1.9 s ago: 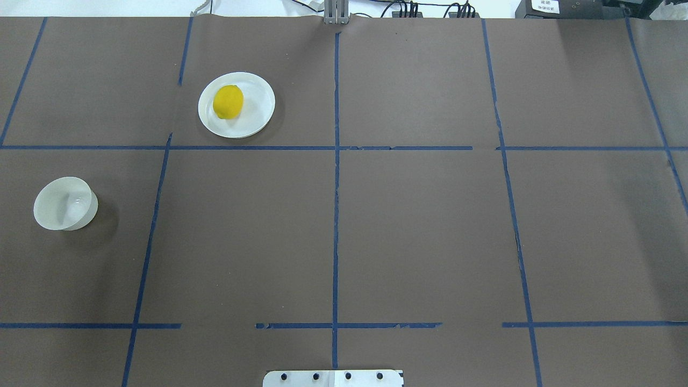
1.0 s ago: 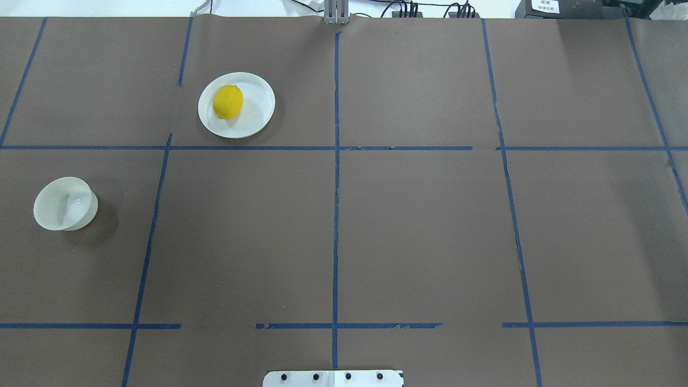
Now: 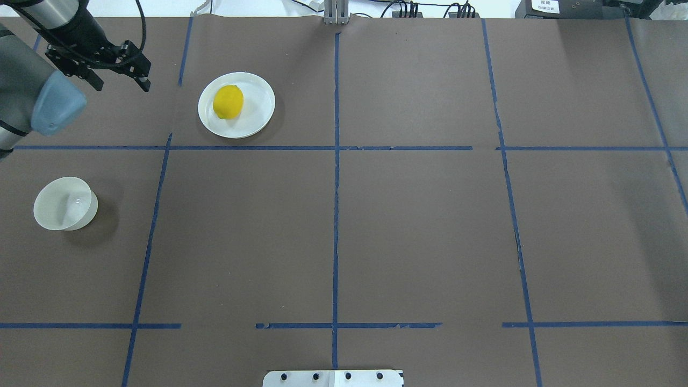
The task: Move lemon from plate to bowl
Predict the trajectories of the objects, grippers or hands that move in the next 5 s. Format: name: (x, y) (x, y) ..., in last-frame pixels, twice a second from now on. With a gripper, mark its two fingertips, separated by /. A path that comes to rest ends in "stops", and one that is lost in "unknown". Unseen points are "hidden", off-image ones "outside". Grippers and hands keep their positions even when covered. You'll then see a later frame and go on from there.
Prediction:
yellow lemon: (228, 102) (228, 102) (228, 102) (228, 102) (228, 102) (228, 102) (225, 102) (221, 86) (192, 88) (133, 122) (76, 155)
robot's left gripper: (106, 90)/(149, 90) (162, 113)/(201, 112) (190, 101)/(228, 99) (199, 96)/(235, 93) (205, 98)/(240, 96) (212, 109)/(247, 107) (215, 114)/(246, 112) (219, 104)/(243, 102) (192, 93)/(218, 90) (137, 122)/(165, 119) (69, 163)/(99, 162)

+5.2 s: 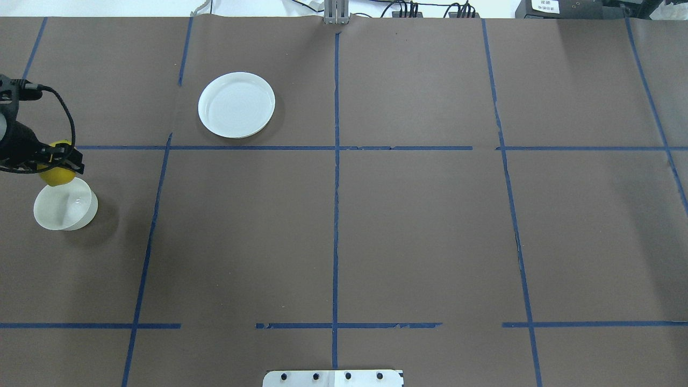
yellow lemon: (58, 166) (44, 177) (42, 183) (51, 191) (60, 198) (69, 204) stops
robot's left gripper: (54, 172)/(84, 172) (37, 188)/(67, 187) (36, 193)/(66, 193) (40, 199)/(69, 198) (34, 198)/(75, 197) (40, 180)/(82, 184) outside/(30, 105) outside outside outside outside

